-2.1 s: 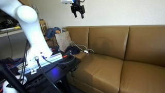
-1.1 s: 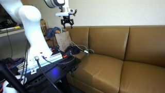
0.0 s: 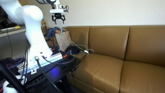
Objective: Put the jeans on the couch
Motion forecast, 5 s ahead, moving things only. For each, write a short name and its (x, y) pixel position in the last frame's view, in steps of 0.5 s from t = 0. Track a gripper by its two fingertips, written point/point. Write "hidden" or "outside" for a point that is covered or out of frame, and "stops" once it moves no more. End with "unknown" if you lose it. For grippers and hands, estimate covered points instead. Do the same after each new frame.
gripper: (64, 23)/(57, 24) (62, 21)/(55, 22) (54, 27)/(47, 28) (58, 26)/(53, 29) (58, 27)/(54, 30) (57, 28)/(52, 31) (59, 26)/(55, 29) (54, 29)/(49, 31) (57, 27)/(52, 29) (57, 25)/(52, 27) (49, 27)/(43, 28)

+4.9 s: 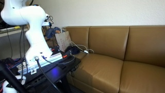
gripper: (50, 28)/(44, 28) (51, 27)/(45, 28) (52, 25)/(46, 27) (51, 28)/(45, 30) (50, 34)/(44, 34) (56, 36)/(51, 37) (57, 30)/(52, 32) (57, 31)/(54, 35) (56, 30)/(53, 33) (54, 28)/(50, 30) (56, 25)/(50, 26)

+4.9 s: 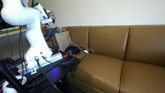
gripper: (54, 23)/(49, 25) (58, 28)/(53, 30) (59, 28)/(54, 31) (56, 26)/(52, 30) (56, 23)/(53, 27) (55, 22)/(52, 26) (51, 25)/(48, 29) (54, 28)/(50, 32) (54, 28)/(50, 32) (56, 28)/(53, 31) (56, 28)/(53, 32)

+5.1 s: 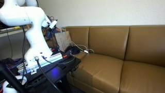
blue jeans: (54, 33) (54, 33) (54, 33) (56, 28) (61, 23) (64, 21) (71, 17) (78, 14) (84, 13) (87, 13) (99, 16)
gripper: (56, 28)/(53, 32) (56, 30)/(55, 32) (56, 30)/(56, 30) (58, 18)/(57, 19) (62, 10)/(62, 10) (66, 3)/(66, 4) outside outside outside outside outside

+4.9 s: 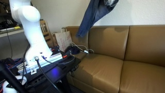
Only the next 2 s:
blue jeans: (96, 13) (118, 31) (116, 38) (113, 44) (111, 50)
gripper: outside outside (111, 25)/(111, 24) (102, 35)/(103, 35) (105, 29)/(107, 28)

